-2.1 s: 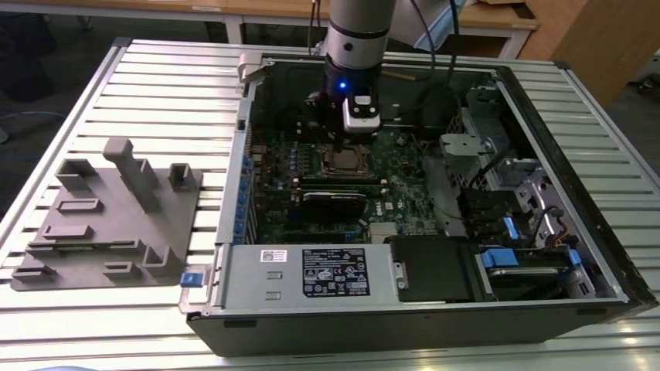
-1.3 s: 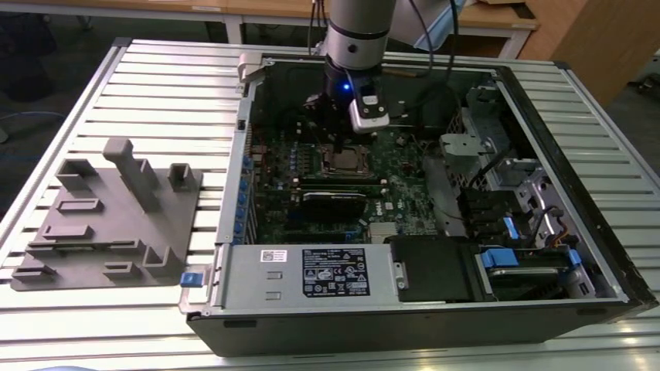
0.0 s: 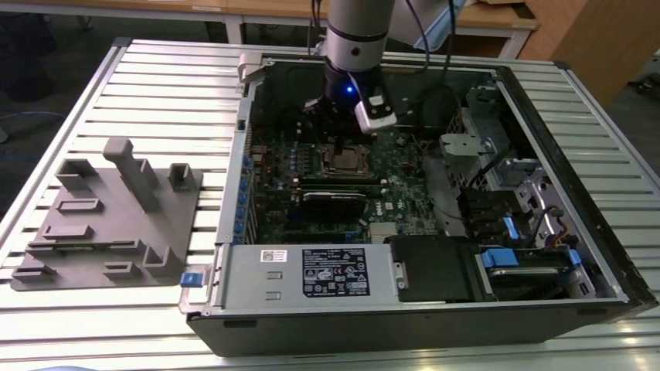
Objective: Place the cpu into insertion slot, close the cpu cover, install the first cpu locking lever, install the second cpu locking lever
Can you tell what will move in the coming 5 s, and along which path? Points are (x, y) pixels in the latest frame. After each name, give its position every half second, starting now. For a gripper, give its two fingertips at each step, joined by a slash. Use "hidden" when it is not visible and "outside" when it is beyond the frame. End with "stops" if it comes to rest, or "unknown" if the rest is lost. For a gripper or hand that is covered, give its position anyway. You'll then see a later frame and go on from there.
metal cpu locking lever: (316, 137) (316, 138) (317, 140) (317, 142) (318, 144) (318, 146) (319, 148) (319, 151) (320, 153) stops

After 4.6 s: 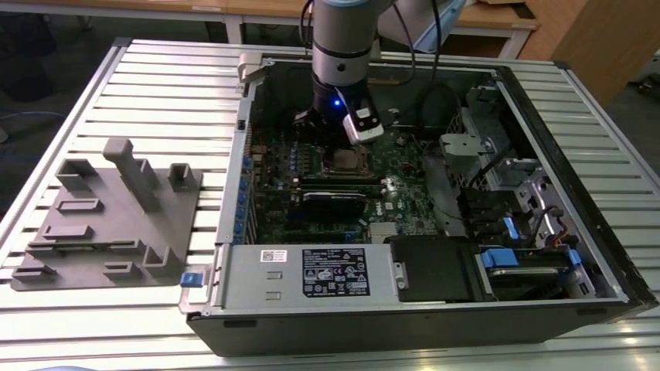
gripper: (332, 166)/(332, 166) (331, 166)/(331, 166) (331, 167)/(330, 167) (331, 167)/(331, 167) (331, 166)/(331, 166) (331, 165)/(331, 165) (331, 163)/(331, 163) (331, 161)/(331, 161) (334, 161)/(334, 161) (342, 161)/(341, 161) (347, 161)/(346, 161)

